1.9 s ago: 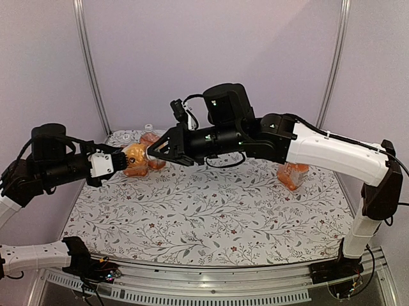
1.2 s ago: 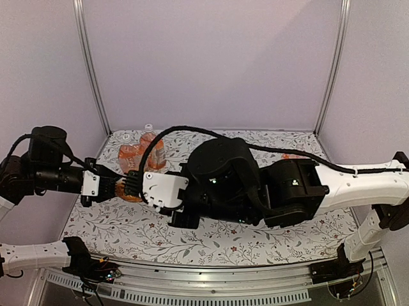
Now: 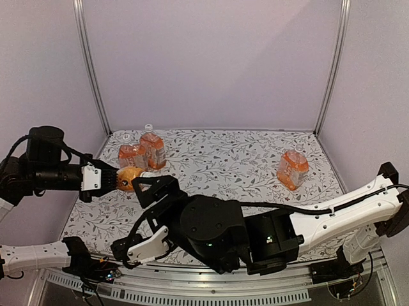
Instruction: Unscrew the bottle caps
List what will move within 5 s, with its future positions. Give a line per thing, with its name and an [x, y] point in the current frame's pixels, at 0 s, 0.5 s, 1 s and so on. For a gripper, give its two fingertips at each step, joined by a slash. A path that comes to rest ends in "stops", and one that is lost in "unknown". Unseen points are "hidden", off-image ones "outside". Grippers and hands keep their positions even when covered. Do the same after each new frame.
slim orange bottle with dark label: [125, 179] [127, 170] [128, 166] [128, 166] [127, 178] [124, 201] [124, 204] [124, 202] [128, 183] [131, 173] [130, 176]
white bottle cap: [148, 179] [151, 169] [152, 163] [150, 163] [150, 178] [150, 207] [148, 210] [148, 206] [152, 183] [154, 165] [151, 165]
robot's left gripper: [123, 172]/[123, 186] [124, 161]/[125, 174] [123, 159]/[125, 172] [124, 159]/[125, 172] [124, 161]/[125, 174] [125, 192]/[123, 204] [123, 195]/[120, 207] [122, 193]/[120, 205] [124, 174]/[125, 186] [126, 169]/[130, 179] [126, 175]/[130, 183]
robot's right gripper: [146, 214]/[134, 180] [148, 146]/[175, 130] [147, 164]/[165, 164] [146, 165]/[157, 166] [147, 171]/[152, 170] [151, 216]/[150, 206] [148, 217]/[142, 213] [151, 222]/[138, 209] [143, 200]/[150, 155] [155, 152]/[182, 146] [145, 163]/[164, 162]

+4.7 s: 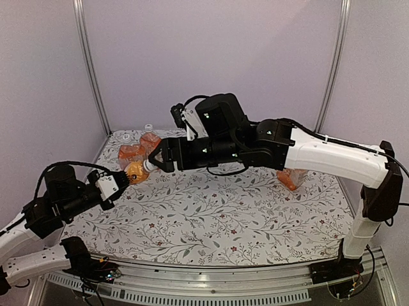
slim orange bottle with dark label: [130, 175] [130, 177] [129, 178] [130, 202] [130, 219] [127, 193] [126, 191] stops
white bottle cap: [151, 164] [150, 165] [149, 166] [154, 196] [154, 221] hidden hidden hidden [241, 205] stops
robot's left gripper: [126, 173]/[131, 182] [125, 175]/[130, 183] [126, 176]/[131, 185] [133, 200]/[134, 210] [131, 216]/[131, 225] [129, 191]/[131, 201] stops
robot's right gripper: [150, 159]/[173, 157] [143, 165]/[158, 165] [147, 168]/[153, 167] [154, 203]/[156, 193] [168, 208]/[165, 199] [236, 160]/[241, 155] [239, 202]/[245, 199] [234, 209]/[249, 202] [195, 193]/[216, 176] [132, 191]/[141, 162] [134, 187]/[142, 169]

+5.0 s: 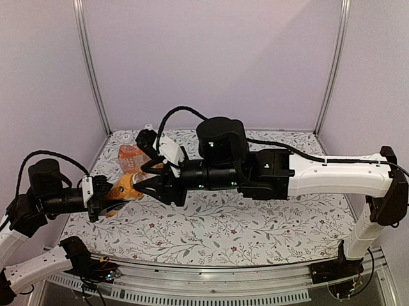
slim orange bottle with dark label: [123, 192] [132, 190] [194, 166] [250, 149] [254, 153] stops
robot's left gripper: [127, 190]/[129, 200] [126, 185]/[130, 205] [120, 174]/[130, 207] [103, 163]/[123, 181] [103, 162]/[123, 180] [104, 163]/[123, 181] [102, 159]/[123, 174] [104, 136]/[113, 159] [114, 135]/[116, 156] [119, 135]/[120, 155] [125, 141]/[125, 158]
robot's right gripper: [135, 187]/[142, 170] [137, 186]/[141, 177] [192, 149]/[199, 144] [250, 135]/[257, 134] [250, 140]/[258, 138] [243, 142]/[265, 137] [243, 138]/[268, 132] [225, 134]/[250, 120] [219, 146]/[243, 127] [209, 149]/[232, 127] [205, 152]/[226, 129]

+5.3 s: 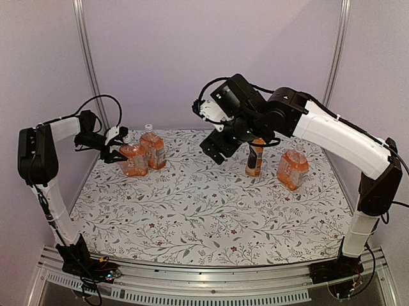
square clear bottle with orange label: [132, 158] [133, 158] [125, 156] [139, 158] [144, 167] [144, 168] [143, 169] [139, 168] [132, 159] [129, 152] [131, 142]
robot's left gripper: [127, 145]/[127, 159] [128, 147]/[128, 157] [121, 144]/[120, 156] [135, 141]/[132, 156] [140, 151]/[137, 168] [140, 152]/[136, 168] [140, 150]/[136, 170] [125, 143]/[128, 178] [131, 145]/[132, 162] [129, 143]/[132, 155] [128, 131]/[132, 143]
robot's right gripper: [204, 153]/[226, 129] [204, 154]/[224, 130] [195, 157]/[217, 133] [151, 145]/[173, 124] [130, 145]/[146, 130] [132, 143]/[142, 134] [135, 143]/[142, 137] [135, 143]/[141, 139] [138, 127]/[144, 123] [143, 133]/[163, 124] [160, 124]/[184, 125]

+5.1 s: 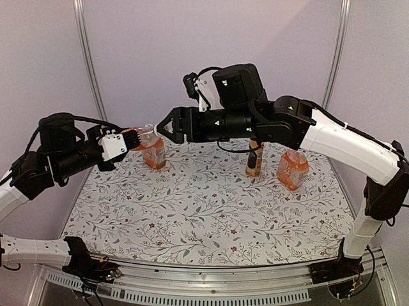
square clear bottle with orange label: [131, 140] [132, 142] [132, 142] [133, 143] [133, 143] [133, 143] [133, 152] [131, 175] [126, 189] [134, 182] [135, 176]
robot's left gripper: [128, 130]/[133, 143] [130, 131]/[134, 144] [131, 133]/[134, 146] [131, 132]/[135, 145] [131, 131]/[135, 144] [131, 132]/[135, 144] [131, 132]/[135, 145] [131, 166]/[131, 180] [133, 180]/[131, 194] [135, 173]/[135, 187] [128, 166]/[133, 177]
robot's right gripper: [158, 129]/[180, 130] [157, 131]/[167, 133] [157, 141]/[169, 143] [160, 133]/[172, 136] [162, 135]/[170, 137] [161, 135]/[170, 138] [162, 137]/[168, 139] [158, 184]/[162, 175] [158, 200]/[156, 188] [163, 196]/[159, 159] [166, 143]/[192, 132]

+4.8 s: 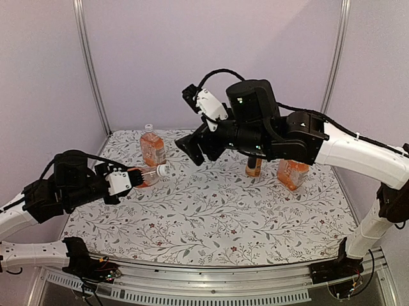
square clear bottle with orange label: [139, 177] [129, 175] [127, 178] [127, 178] [127, 178] [126, 182] [125, 201] [126, 209] [128, 211] [127, 212] [127, 206]
robot's left gripper: [133, 168]/[137, 180] [122, 171]/[127, 180] [122, 170]/[127, 180] [122, 169]/[127, 178] [122, 169]/[127, 178] [122, 169]/[127, 179] [129, 188]/[131, 200] [131, 203]/[130, 215] [133, 200]/[132, 212] [133, 202]/[132, 214] [131, 198]/[131, 210]
robot's right gripper: [174, 147]/[199, 123] [154, 161]/[175, 159] [142, 168]/[158, 169] [141, 167]/[153, 169] [145, 168]/[157, 169] [147, 168]/[153, 169] [151, 202]/[154, 194] [156, 218]/[151, 211] [160, 216]/[156, 209] [158, 218]/[155, 209] [161, 217]/[158, 178]

